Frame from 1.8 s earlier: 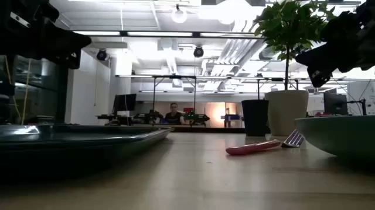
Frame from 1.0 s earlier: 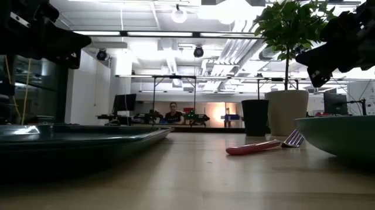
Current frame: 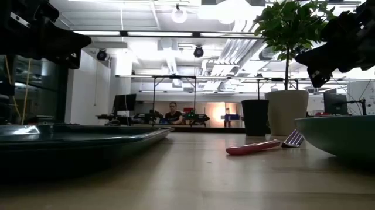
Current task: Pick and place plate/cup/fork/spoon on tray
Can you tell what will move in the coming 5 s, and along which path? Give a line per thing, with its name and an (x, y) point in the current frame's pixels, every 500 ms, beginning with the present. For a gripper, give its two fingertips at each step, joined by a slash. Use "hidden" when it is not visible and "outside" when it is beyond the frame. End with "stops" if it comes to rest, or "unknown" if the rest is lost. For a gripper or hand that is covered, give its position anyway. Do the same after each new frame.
robot's left gripper: (89, 39)/(89, 39) (89, 39)/(89, 39) (89, 39)/(89, 39) (89, 39)/(89, 39) (89, 39)/(89, 39) (89, 39)/(89, 39) (89, 39)/(89, 39) (89, 39)/(89, 39) (89, 39)/(89, 39) outside (118, 23)/(118, 16)

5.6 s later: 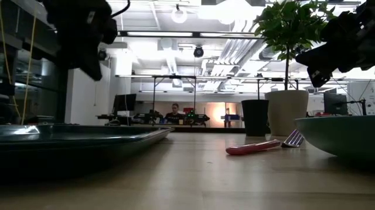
dark rectangular tray: (67, 149) (67, 149) (67, 149) (68, 149) (69, 149) (68, 148) (117, 133) (117, 104) (142, 108) (130, 118) (130, 120)
robot's left gripper: (98, 80)/(98, 80) (56, 120)/(56, 120) (18, 144)/(18, 144) (21, 145)/(21, 145) (32, 143)/(32, 143) (38, 142)/(38, 142) (93, 54)/(93, 54) (119, 10)/(119, 10) (121, 3)/(121, 3) outside outside
robot's right gripper: (296, 60)/(296, 60) (292, 45)/(292, 45) outside (227, 68)/(229, 72) (178, 121)/(192, 140) (158, 127)/(170, 141) (173, 106)/(173, 107) (223, 86)/(223, 86) (233, 97)/(233, 98) (217, 113)/(218, 115) (215, 113)/(222, 121)

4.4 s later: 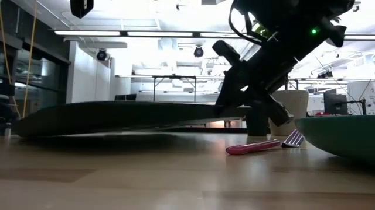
dark rectangular tray: (130, 117) (130, 119) (130, 126) (129, 132) (129, 138) (130, 138) (134, 138) (138, 137) (142, 137) stops
robot's left gripper: outside outside outside outside (95, 91)/(95, 91) (54, 147)/(54, 147) (59, 147)/(59, 147) (64, 140)/(64, 140) (74, 135)/(74, 135) (88, 129)/(88, 129) (95, 107)/(95, 107)
robot's right gripper: (215, 111)/(216, 111) (217, 114)/(222, 121) (230, 112)/(248, 124) (219, 81)/(220, 82) (235, 125)/(235, 125) (239, 129)/(239, 129) (250, 135)/(250, 135) (251, 136)/(251, 136) (234, 130)/(234, 130) (222, 110)/(222, 110) (269, 113)/(269, 113)

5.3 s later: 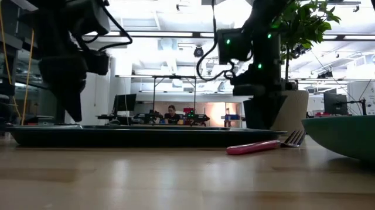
green plate: (361, 138) (361, 138) (361, 138) (361, 138) (361, 138) (361, 138) (361, 138) (363, 139) (346, 57) (267, 7) (209, 33)
robot's left gripper: (80, 122)/(80, 122) (69, 140)/(69, 140) (71, 139)/(71, 139) (79, 133)/(79, 133) (112, 63)/(112, 63) (135, 4)/(135, 4) (136, 4)/(136, 4) (138, 5)/(138, 5) outside outside outside
robot's right gripper: (269, 126)/(269, 126) (266, 134)/(266, 134) (273, 135)/(273, 135) (275, 128)/(275, 128) (291, 64)/(291, 64) outside outside outside outside (313, 26)/(313, 26) (252, 67)/(252, 67)

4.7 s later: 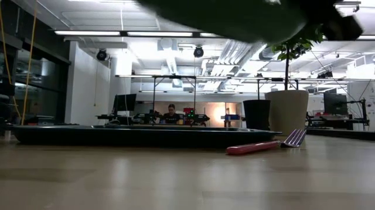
green plate: (223, 10) (200, 49) (178, 87) (161, 119) (162, 124) stops
black cup: (257, 118) (257, 118) (257, 118) (257, 118) (257, 118) (257, 118) (257, 118) (257, 118) (258, 118) (247, 96) (235, 72)
robot's left gripper: outside outside (146, 24)/(146, 11) (148, 28)/(150, 16) (148, 29)/(151, 16) (151, 22)/(153, 8) (154, 15)/outside (154, 13)/outside (149, 12)/outside (149, 16)/(149, 1) (149, 17)/(149, 2)
robot's right gripper: (275, 41)/(275, 41) (235, 79)/(235, 79) (214, 116)/(214, 116) (212, 125)/(213, 126) (207, 122)/(218, 128) (242, 100)/(252, 103) (273, 79)/(284, 82) (265, 93)/(274, 98) (263, 109)/(272, 113) (262, 101)/(263, 102) (240, 56)/(240, 56)

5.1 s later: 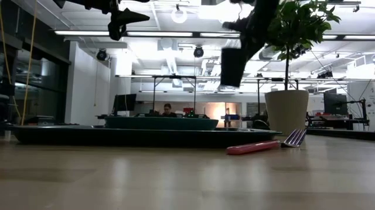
green plate: (162, 124) (155, 124) (148, 124) stops
black cup: (233, 67) (226, 83) (220, 100) (218, 108) (217, 113) (218, 113) (219, 113) stops
robot's right gripper: (242, 64)/(242, 64) (237, 97)/(237, 97) (228, 95)/(228, 95) (228, 102)/(228, 102) (229, 107)/(229, 107) (228, 107)/(231, 107) (226, 100)/(238, 101) (233, 52)/(243, 57) (336, 92)/(342, 97) (297, 131)/(308, 138) (295, 138)/(305, 146)

